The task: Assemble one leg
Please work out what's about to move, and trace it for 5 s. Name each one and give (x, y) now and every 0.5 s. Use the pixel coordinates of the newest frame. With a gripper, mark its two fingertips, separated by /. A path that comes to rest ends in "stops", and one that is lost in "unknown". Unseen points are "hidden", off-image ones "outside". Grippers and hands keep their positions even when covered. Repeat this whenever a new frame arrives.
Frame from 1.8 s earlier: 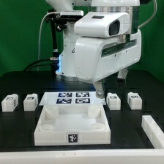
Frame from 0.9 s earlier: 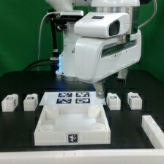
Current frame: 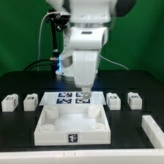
white square tabletop: (73, 125) (73, 125) (73, 125) (78, 127) (83, 129) (87, 132) (107, 135) (115, 137) stops
robot gripper: (87, 100)/(88, 88) (74, 119)/(74, 106) (74, 122)/(74, 108) (78, 121)/(78, 110) (82, 120)/(82, 113) (86, 120)/(86, 115) (104, 124)/(103, 119) (110, 127)/(110, 118) (111, 130)/(109, 115) (113, 120)/(120, 105) (117, 106)/(134, 94)

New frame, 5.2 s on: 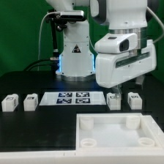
white table leg with tags: (135, 101) (135, 101) (135, 101) (135, 101) (135, 101) (135, 101) (134, 100) (133, 94) (132, 88) (132, 84) (134, 84)
robot gripper: (118, 100)/(139, 89) (118, 99)/(146, 91) (126, 96)/(159, 92) (123, 96)/(156, 94) (124, 98)/(151, 96) (126, 100)/(146, 98) (126, 100)/(142, 99) (126, 94)/(141, 93) (125, 88)/(140, 87) (125, 82)/(140, 80) (125, 76)/(144, 73)

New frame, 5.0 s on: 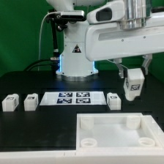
white table leg with tags: (134, 84) (145, 75) (144, 79) (147, 104) (148, 118) (149, 122) (149, 125) stops
robot gripper: (125, 76)/(144, 73) (133, 61)/(156, 57) (132, 66)/(154, 61) (134, 90)/(157, 85) (136, 104)/(158, 98) (137, 109)/(160, 103) (133, 112)/(163, 105) (128, 114)/(163, 104) (128, 115)/(163, 105) (129, 119)/(163, 111) (132, 121)/(163, 115)

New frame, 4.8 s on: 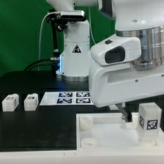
white table leg with tags: (149, 125) (149, 125) (148, 125) (146, 125) (149, 125) (150, 126) (149, 125) (148, 125) (147, 126) (148, 127) (150, 128)
robot gripper: (129, 122)/(163, 114) (136, 120)/(161, 116) (136, 118)/(161, 120) (137, 115)/(153, 124) (138, 113)/(162, 127) (133, 117)/(163, 124) (134, 120)/(162, 120) (135, 119)/(157, 122) (136, 116)/(151, 126) (134, 117)/(158, 126) (133, 119)/(163, 124)

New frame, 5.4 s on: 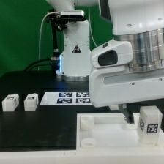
robot gripper: (131, 123)/(163, 120) (134, 121)/(159, 123) (136, 118)/(160, 125) (137, 115)/(160, 126) (130, 120)/(163, 122) (133, 121)/(163, 121) (137, 119)/(160, 124) (138, 117)/(157, 128) (137, 115)/(156, 132) (129, 119)/(163, 129) (129, 124)/(163, 122)

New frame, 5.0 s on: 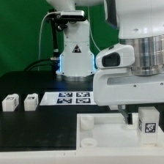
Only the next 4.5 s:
white table leg with tags: (148, 128) (147, 128) (147, 128) (148, 128) (148, 128) (148, 128) (146, 128) (145, 129) (146, 129) (148, 129)
robot gripper: (129, 124)/(163, 122) (136, 122)/(159, 127) (139, 121)/(156, 133) (140, 120)/(157, 135) (135, 120)/(163, 132) (128, 127)/(163, 129) (129, 128)/(158, 129) (134, 125)/(156, 132) (137, 121)/(160, 131) (139, 116)/(163, 130)

